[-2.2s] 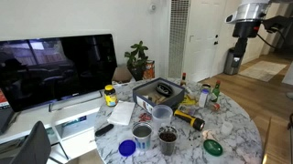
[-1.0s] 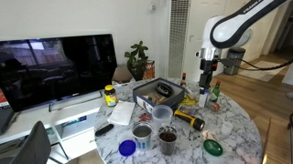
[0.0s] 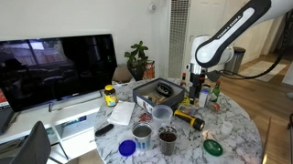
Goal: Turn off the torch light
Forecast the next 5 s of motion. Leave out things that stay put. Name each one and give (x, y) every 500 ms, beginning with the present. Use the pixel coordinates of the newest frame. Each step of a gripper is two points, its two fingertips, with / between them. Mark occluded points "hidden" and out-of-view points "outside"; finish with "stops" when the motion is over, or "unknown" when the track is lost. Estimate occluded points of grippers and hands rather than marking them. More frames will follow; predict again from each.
gripper: (197, 98)/(192, 104) (196, 107)/(193, 112) (196, 113)/(195, 114) (194, 114)/(194, 115) stops

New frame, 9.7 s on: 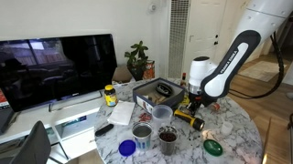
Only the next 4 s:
gripper: (193, 115)/(193, 115) (193, 116)/(193, 116) (193, 116)/(193, 116) (193, 116)/(193, 116) (194, 113)/(193, 113) (197, 108)/(191, 112) (206, 96)/(200, 103) (212, 88)/(207, 95) (217, 82)/(213, 88)

